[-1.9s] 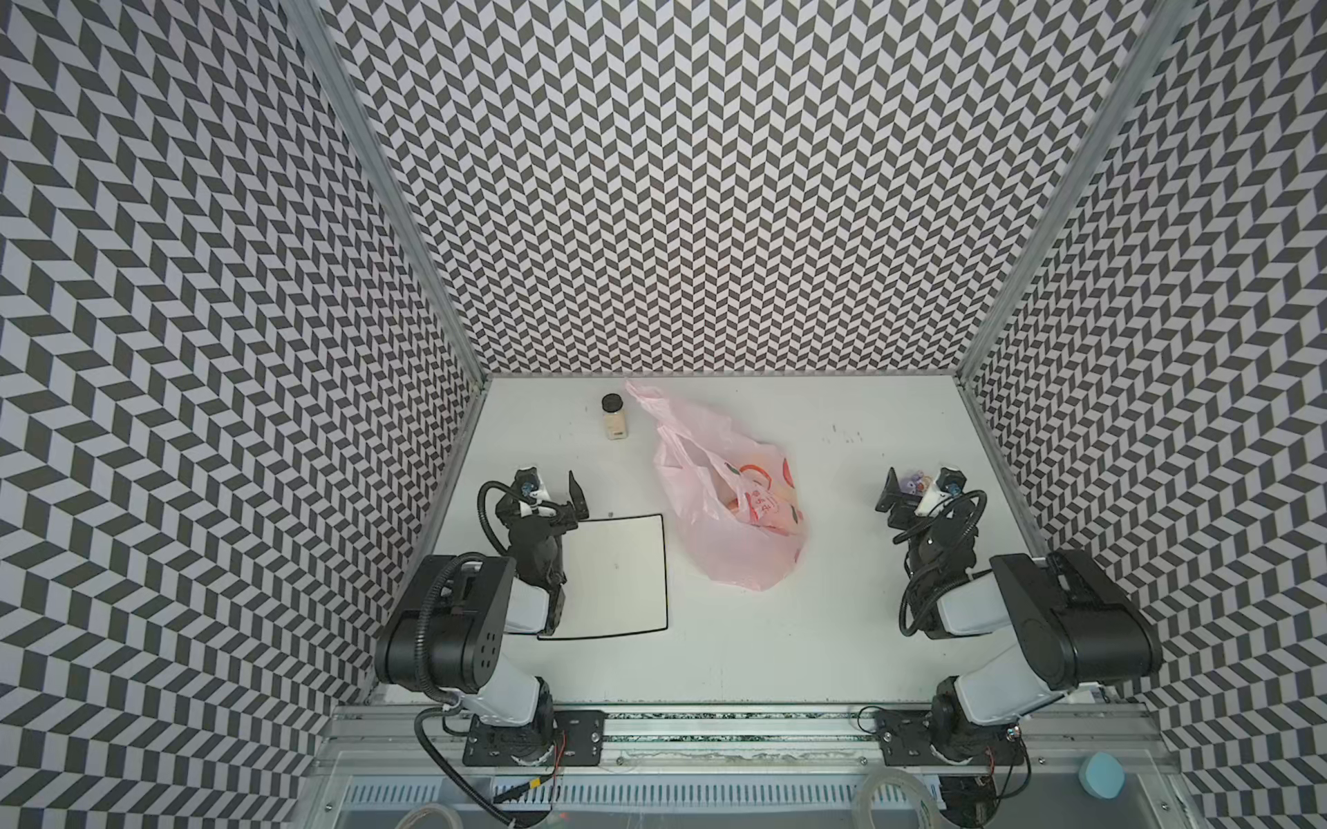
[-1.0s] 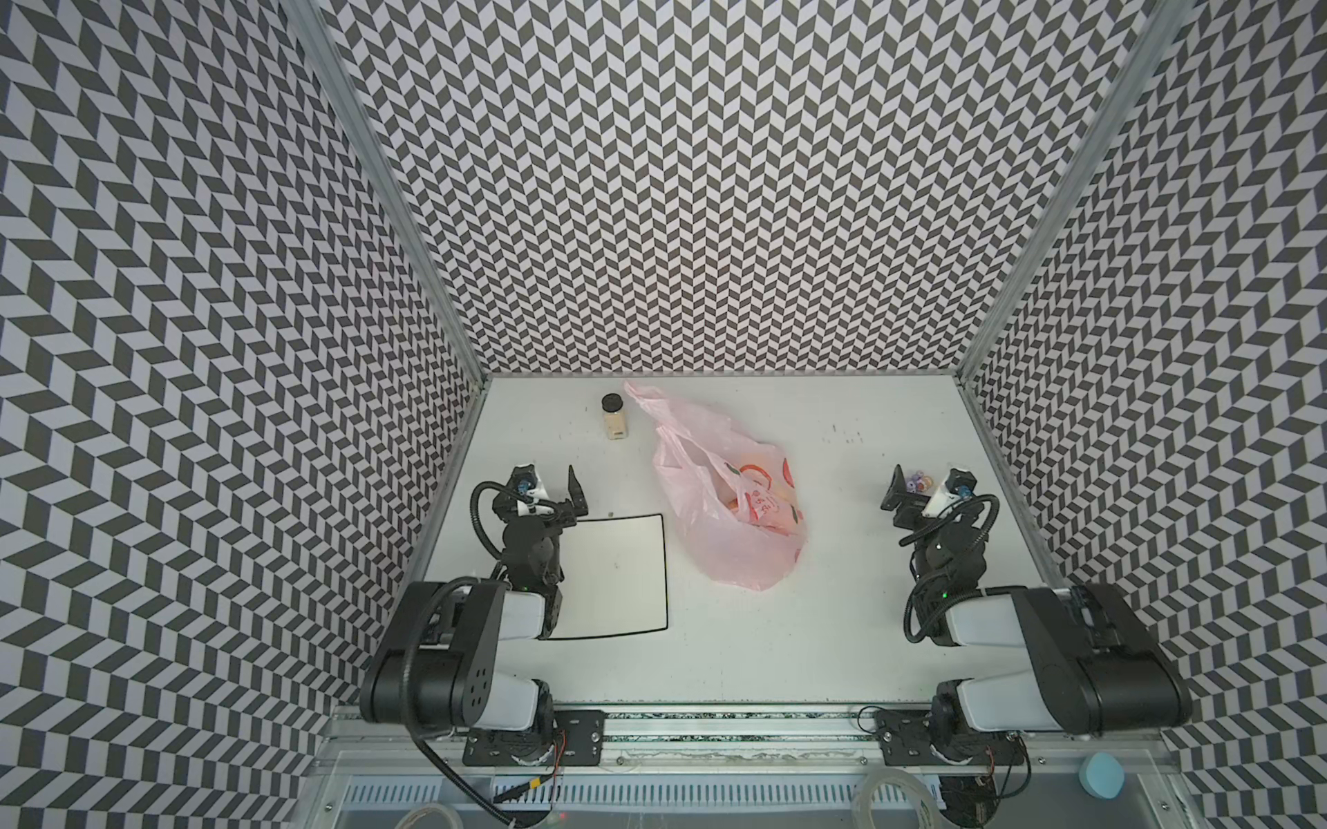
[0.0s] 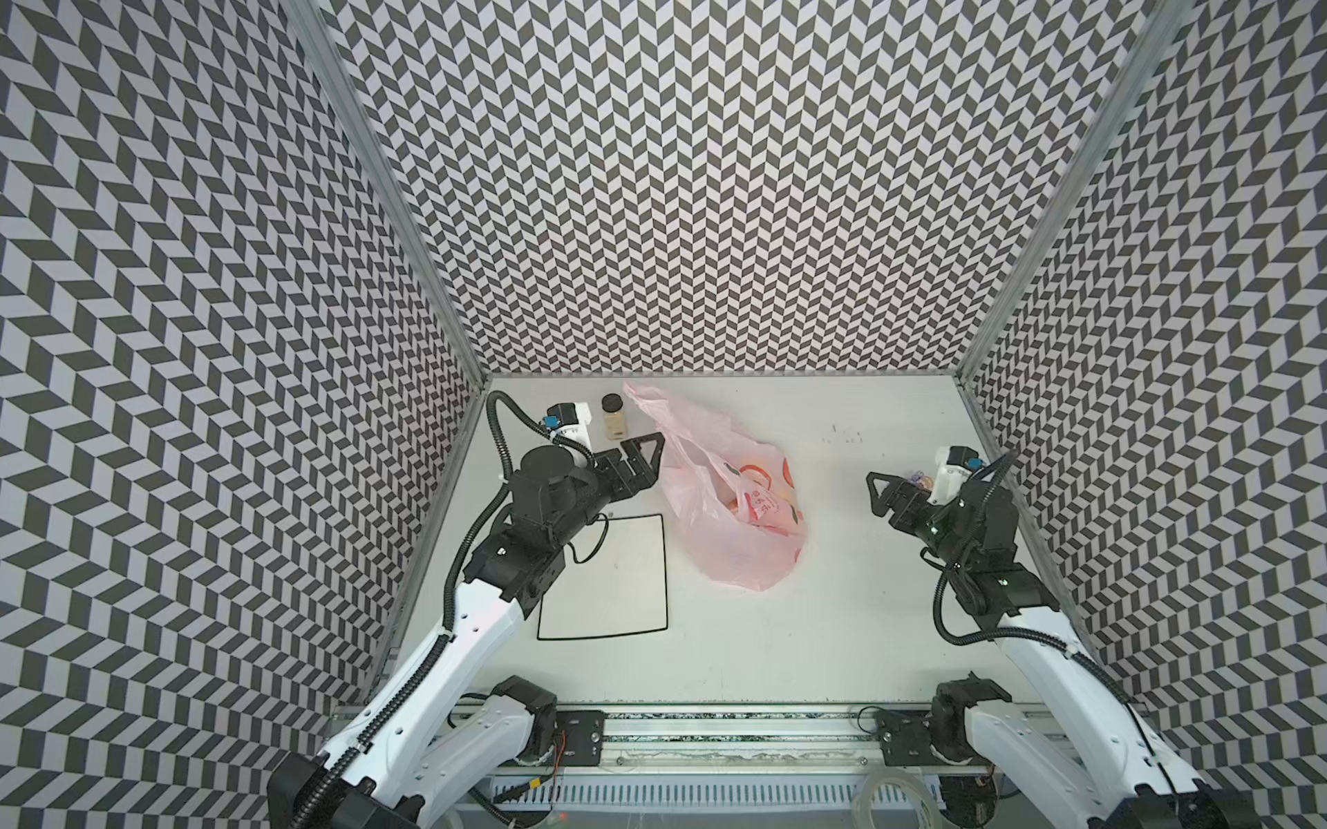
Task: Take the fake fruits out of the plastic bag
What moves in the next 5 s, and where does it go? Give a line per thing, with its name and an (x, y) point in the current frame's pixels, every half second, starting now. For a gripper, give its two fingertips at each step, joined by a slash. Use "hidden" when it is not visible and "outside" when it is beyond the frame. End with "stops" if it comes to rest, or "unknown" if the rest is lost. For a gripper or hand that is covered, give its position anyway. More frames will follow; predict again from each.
left gripper: (632, 439)/(663, 433) (668, 431)/(686, 439) (668, 445)/(684, 453) (668, 459)/(683, 466) (666, 466)/(679, 471) (661, 469)/(672, 473) (653, 470)/(661, 473) (645, 474)/(653, 477) (637, 477)/(645, 481) (641, 478)/(648, 483) (661, 478)/(667, 482)
right gripper: (867, 473)/(896, 489) (863, 468)/(887, 489) (806, 469)/(829, 483) (750, 470)/(771, 478) (702, 452)/(719, 460) (683, 443)/(696, 450) (682, 441)/(690, 448) (683, 440)/(690, 445) (684, 438)/(690, 443) (710, 445)/(717, 448) (776, 463)/(782, 463)

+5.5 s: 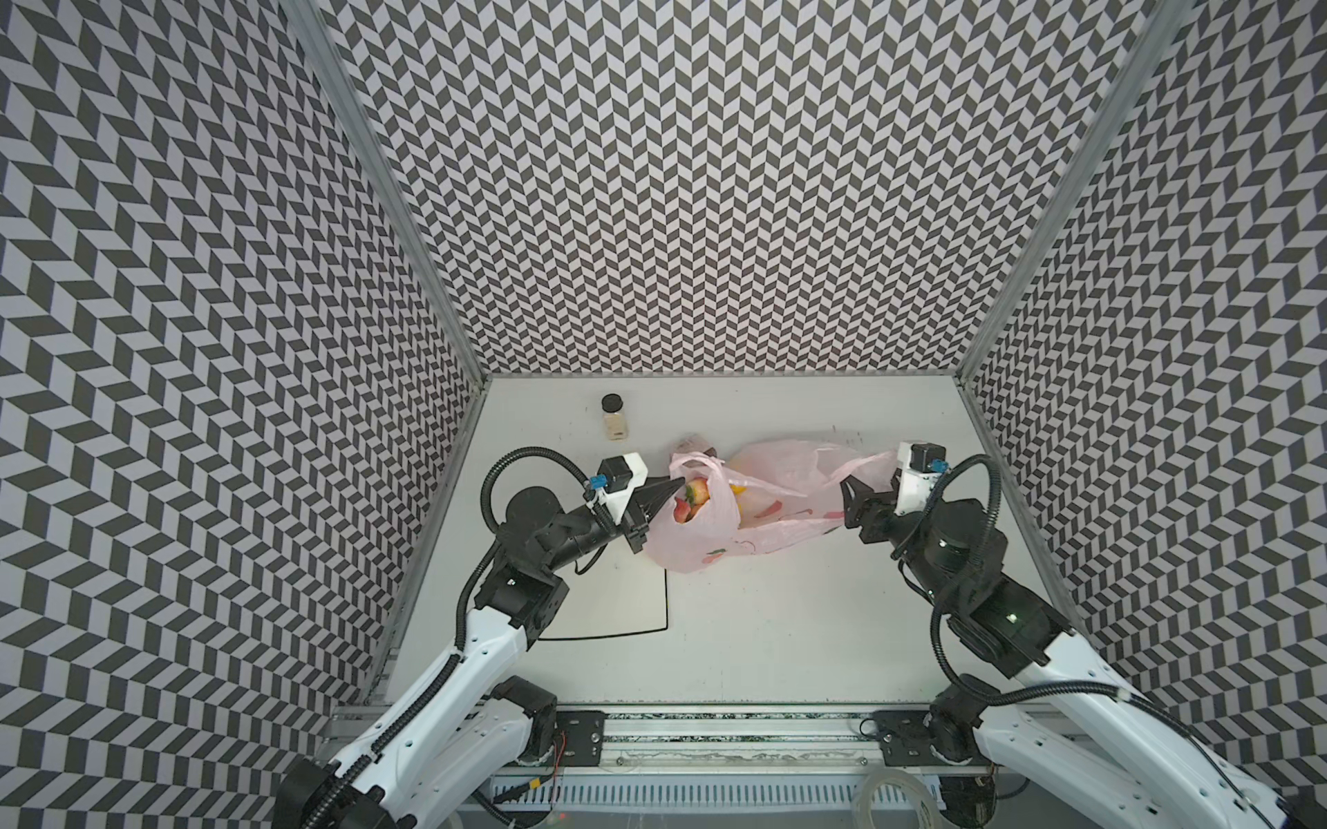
pink plastic bag: (755, 499) (749, 481) (732, 468) (730, 466) (727, 466) (727, 456) (746, 425) (765, 479) (775, 506) (782, 513) (788, 520)
yellow-orange fake fruit: (734, 491) (736, 479) (734, 473) (730, 470) (730, 469) (741, 451) (788, 417) (808, 479) (815, 512) hidden hidden
left gripper: (682, 477)/(686, 481) (682, 504)/(686, 508) (674, 506)/(678, 510) (672, 508)/(676, 512) (669, 499)/(673, 503) (669, 438)/(673, 442) (677, 348)/(686, 356) (661, 388)/(696, 414) (639, 417)/(688, 441) (741, 423)/(777, 440) (844, 429)/(865, 439)
right gripper: (842, 481)/(848, 479) (858, 435)/(916, 408) (794, 479)/(813, 475) (784, 481)/(804, 475) (765, 379)/(781, 382) (785, 338)/(793, 336) (809, 322)/(815, 318) (821, 399)/(828, 397) (836, 454)/(842, 452) (847, 481)/(853, 478) (858, 508)/(865, 504)

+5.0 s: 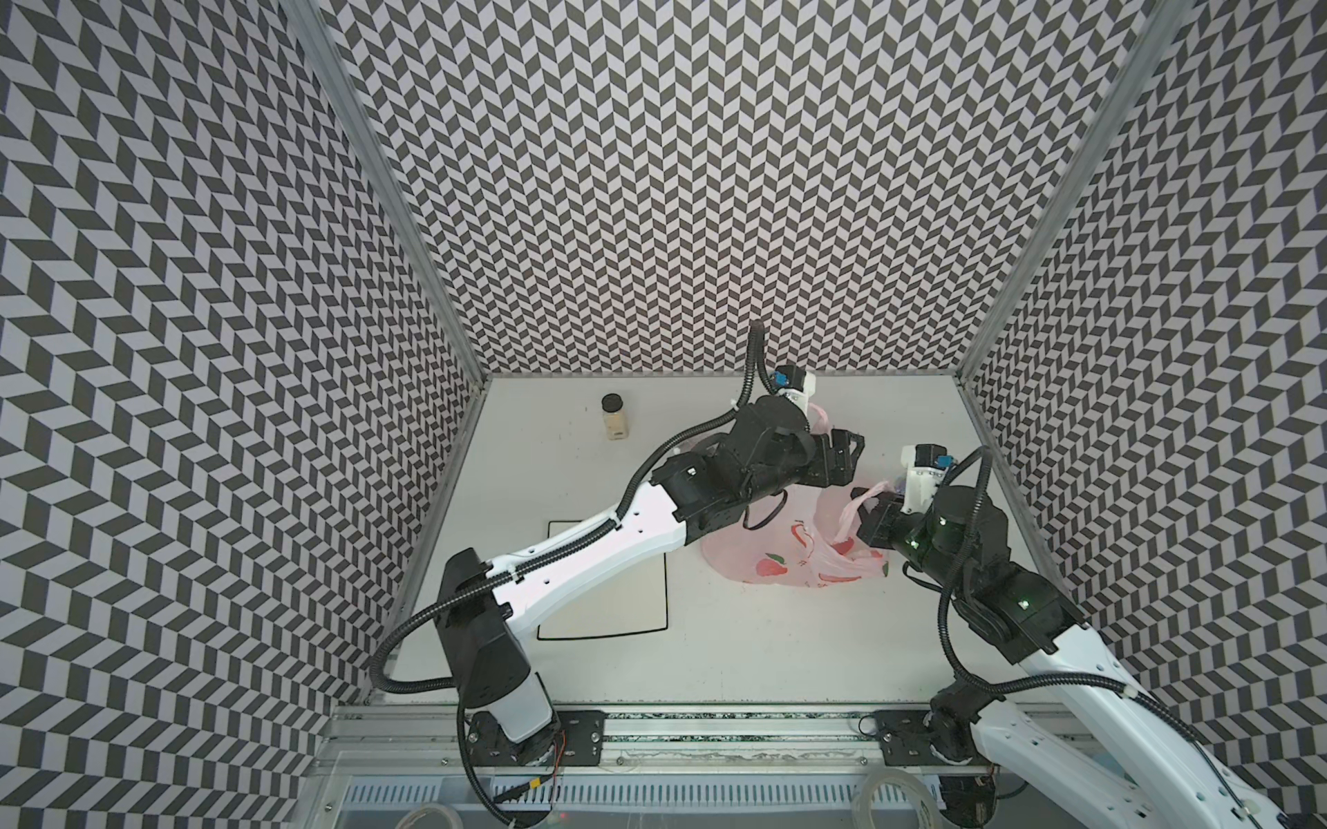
left gripper: (844, 429)/(865, 439) (815, 417)/(821, 423) (707, 504)/(713, 510) (705, 533)/(711, 537) (723, 496)/(729, 501) (720, 488)/(726, 494) (701, 509)/(707, 513) (690, 527)/(697, 532) (688, 561)/(694, 566) (693, 561)/(700, 567) (699, 542)/(706, 547)
right gripper: (858, 508)/(865, 504) (860, 489)/(867, 485) (871, 458)/(879, 450) (885, 512)/(892, 508) (931, 490)/(957, 487) (833, 488)/(853, 480) (732, 512)/(746, 503) (742, 536)/(754, 528) (746, 566)/(754, 555) (739, 552)/(748, 537) (732, 528)/(740, 512)

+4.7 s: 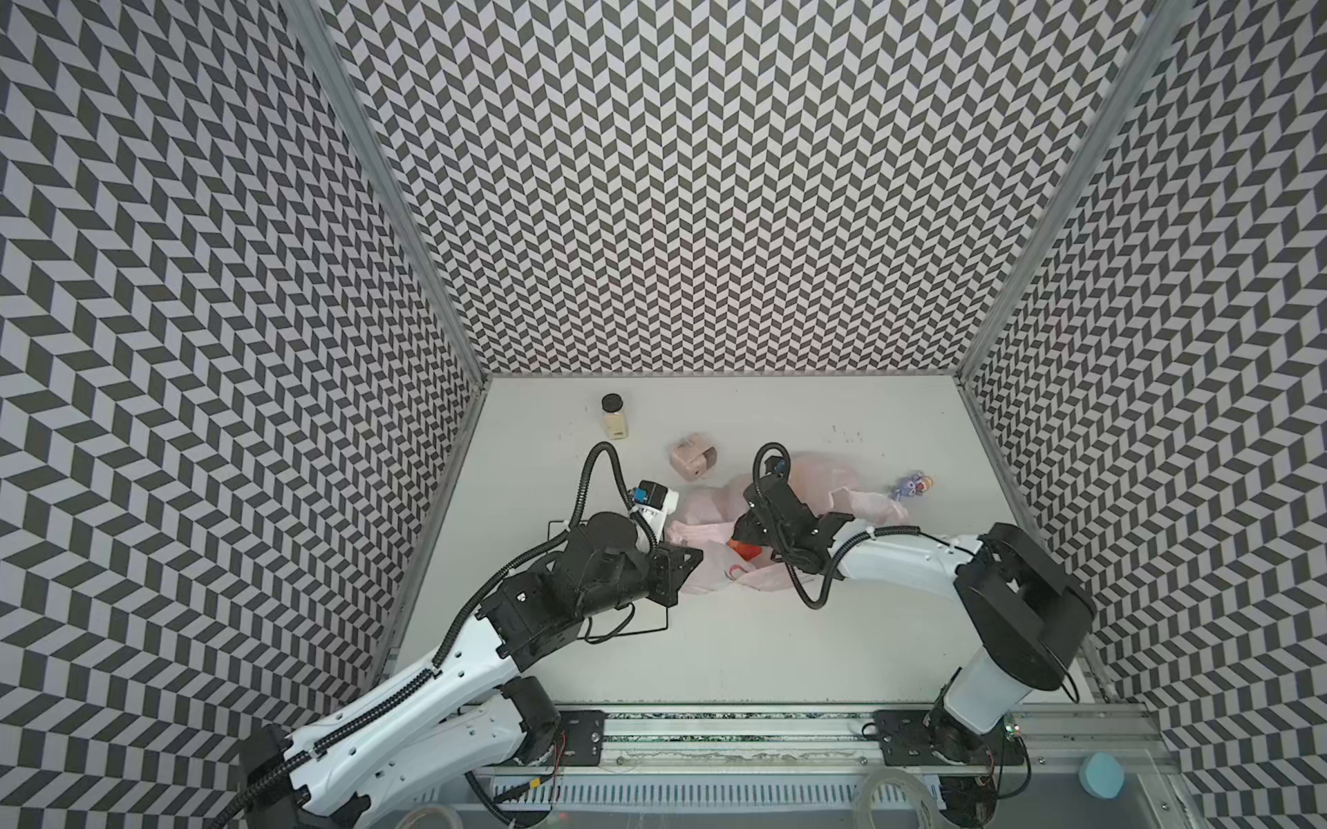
small orange-pink fake peach: hidden hidden hidden (748, 505) (705, 559) (652, 602) (634, 599) stops
left gripper: (697, 549)/(703, 555) (696, 537)/(703, 541) (690, 526)/(696, 530) (683, 517)/(689, 523) (666, 492)/(672, 496) (660, 475)/(666, 480) (657, 474)/(663, 479) (655, 476)/(661, 481) (661, 484)/(667, 491) (666, 497)/(672, 504) (674, 521)/(680, 527)
right gripper: (734, 533)/(744, 518) (732, 527)/(740, 511) (735, 521)/(745, 507) (740, 516)/(759, 504) (702, 575)/(722, 554) (649, 616)/(666, 597) (635, 609)/(654, 592) (648, 609)/(671, 597) (713, 514)/(734, 498) (719, 541)/(735, 530) (728, 575)/(741, 561)

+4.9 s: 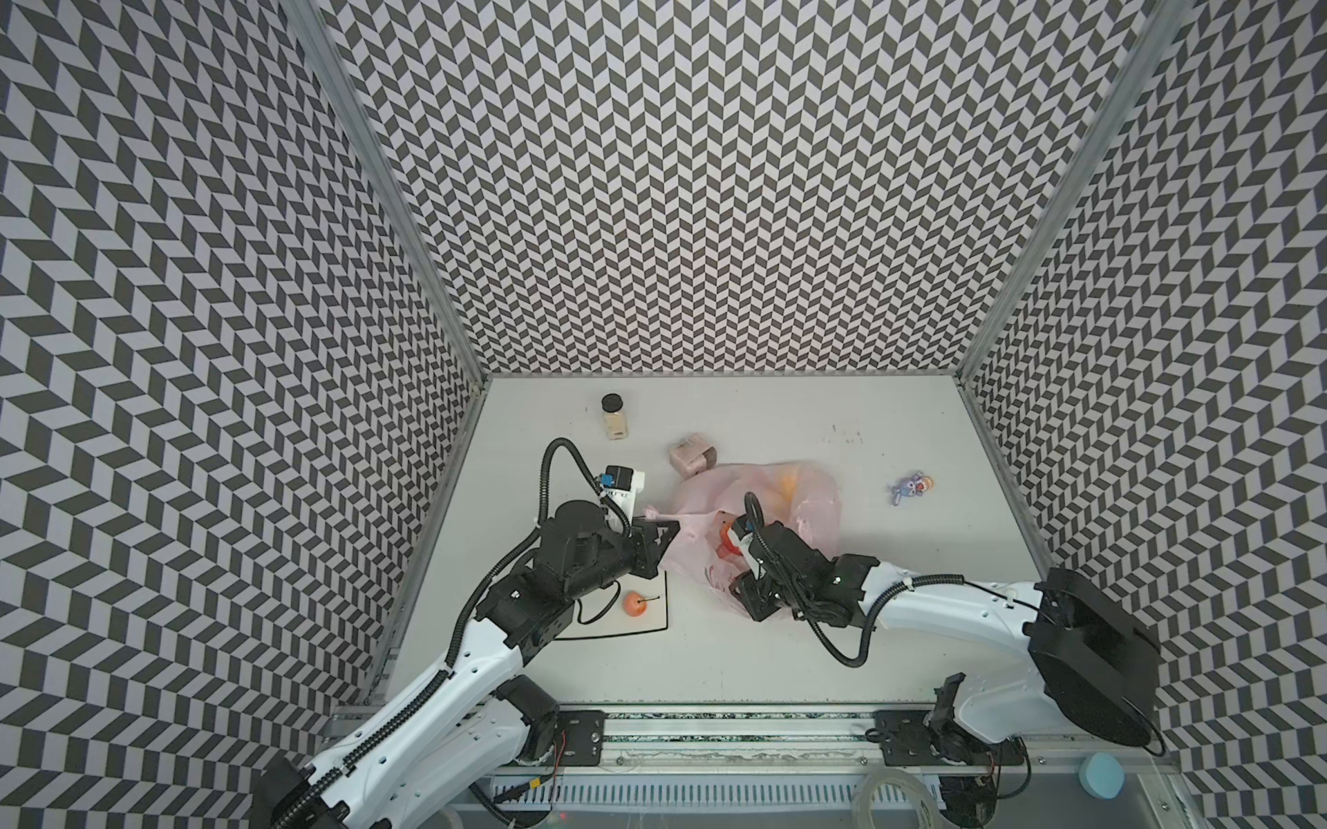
red-orange fake pear: hidden hidden hidden hidden hidden (659, 589) (634, 573) stops
red and yellow fake strawberry: (732, 535) (732, 516) hidden hidden hidden (717, 497) stops
left gripper: (674, 520)/(680, 526) (674, 522)/(680, 528) (676, 520)/(682, 526) (671, 517)/(677, 523) (661, 494)/(668, 501) (652, 472)/(658, 478) (649, 465)/(655, 470) (649, 466)/(655, 470) (647, 463)/(654, 467) (647, 465)/(653, 471) (654, 474)/(661, 480)
right gripper: (730, 587)/(744, 574) (724, 543)/(732, 524) (713, 543)/(721, 522) (719, 541)/(728, 520) (684, 568)/(701, 547) (648, 596)/(673, 575) (614, 579)/(638, 562) (617, 565)/(639, 548) (624, 574)/(648, 552) (679, 556)/(701, 534) (702, 516)/(724, 502)

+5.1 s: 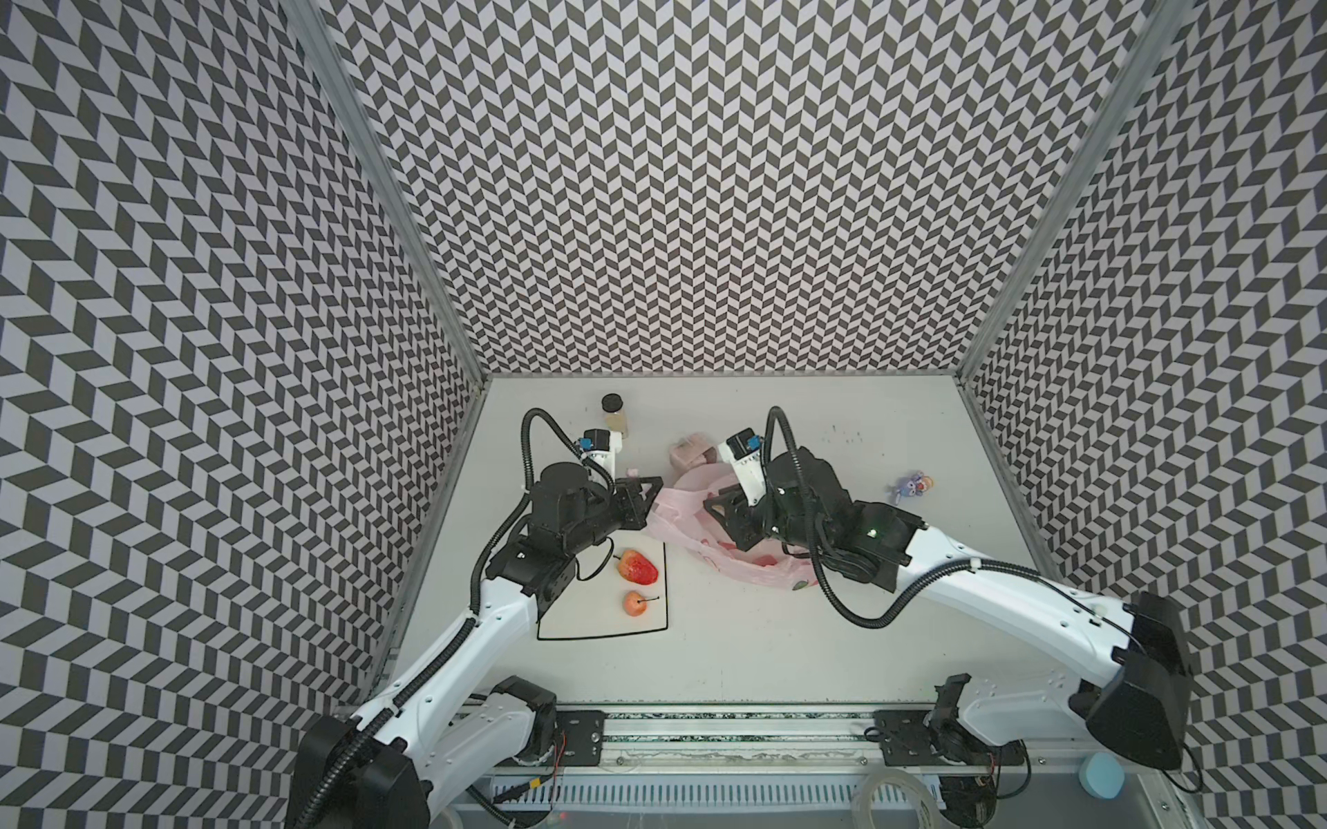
pink plastic bag: (746, 526) (751, 528) (751, 522) (753, 513) (756, 507) stops
red and yellow fake strawberry: (721, 504) (721, 512) hidden hidden hidden (736, 504) (739, 504) (727, 523) (653, 618) (608, 604) (599, 595)
left gripper: (657, 477)/(663, 483) (667, 488)/(673, 492) (667, 494)/(673, 500) (672, 507)/(679, 511) (676, 513)/(682, 519) (671, 512)/(677, 519) (668, 510)/(674, 515) (663, 502)/(669, 506) (649, 475)/(655, 479) stops
right gripper: (703, 504)/(726, 493) (710, 528)/(728, 515) (715, 517)/(726, 500) (711, 510)/(721, 492) (707, 503)/(720, 486) (722, 512)/(735, 492) (731, 514)/(751, 493) (721, 534)/(747, 512) (647, 632)/(668, 603) (604, 618)/(622, 591) (593, 609)/(610, 582)

